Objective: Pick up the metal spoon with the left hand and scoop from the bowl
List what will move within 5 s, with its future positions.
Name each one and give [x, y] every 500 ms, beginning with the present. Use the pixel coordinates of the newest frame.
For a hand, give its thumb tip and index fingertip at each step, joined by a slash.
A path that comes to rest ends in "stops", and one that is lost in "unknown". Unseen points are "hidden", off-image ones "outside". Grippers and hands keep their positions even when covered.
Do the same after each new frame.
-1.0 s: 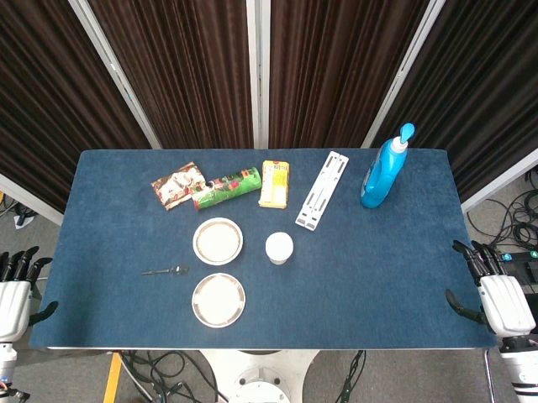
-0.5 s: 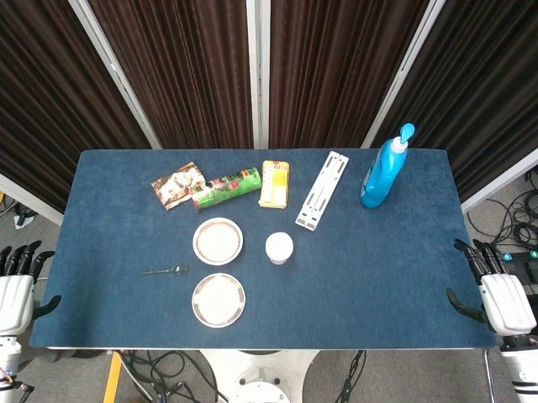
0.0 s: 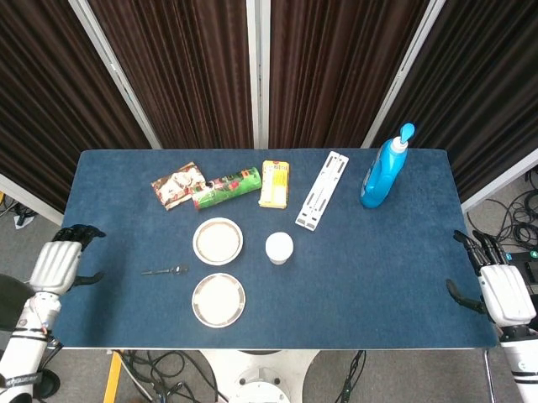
metal spoon: [166, 270] [166, 270] [166, 270] [166, 270] [166, 271] [162, 269] [173, 244] [192, 233] [199, 232] [205, 237] [206, 241]
left robot hand: [103, 274]/[106, 235] [145, 276]/[146, 255] [152, 278]/[152, 264] [154, 278]/[153, 269] [153, 275]/[152, 268] [149, 268]/[149, 261] [158, 242]/[160, 235] [178, 230]/[181, 223] [191, 232]/[194, 224] [197, 236]/[200, 229] [193, 240]/[196, 232]
right robot hand: [447, 280]/[454, 232] [446, 280]/[454, 232] [449, 282]/[457, 233] [451, 283]/[459, 235] [451, 283]/[459, 236] [454, 284]/[463, 235] [457, 282]/[465, 233] [460, 283]/[468, 233] [464, 284]/[472, 235] stops

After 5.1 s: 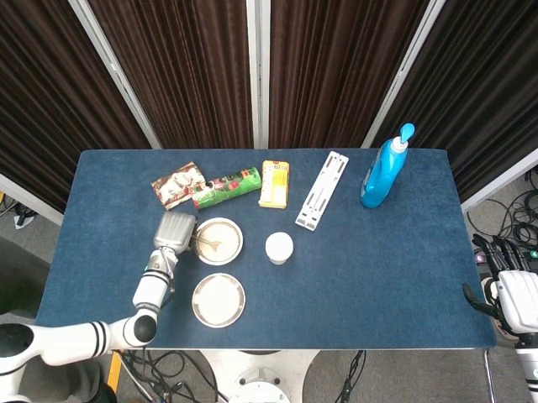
metal spoon: [205, 241] [209, 234] [238, 227] [262, 235] [264, 235] [263, 233] [263, 235] [261, 236] [231, 261] [216, 289] [217, 297]
left robot hand: [192, 240]/[195, 233] [190, 236]/[192, 225] [221, 225]/[222, 216] [248, 231]/[252, 224] [252, 232]/[256, 226] [257, 231]/[263, 221] [257, 230]/[265, 218] [245, 230]/[251, 218] [217, 254]/[222, 246] [207, 283]/[212, 273] [194, 286]/[201, 267]
right robot hand: [463, 284]/[472, 235] [462, 283]/[471, 234] [466, 281]/[475, 233] [470, 280]/[480, 232] [472, 283]/[483, 233] [473, 284]/[484, 235] [472, 285]/[483, 235] [471, 285]/[481, 235] [466, 284]/[476, 234] stops

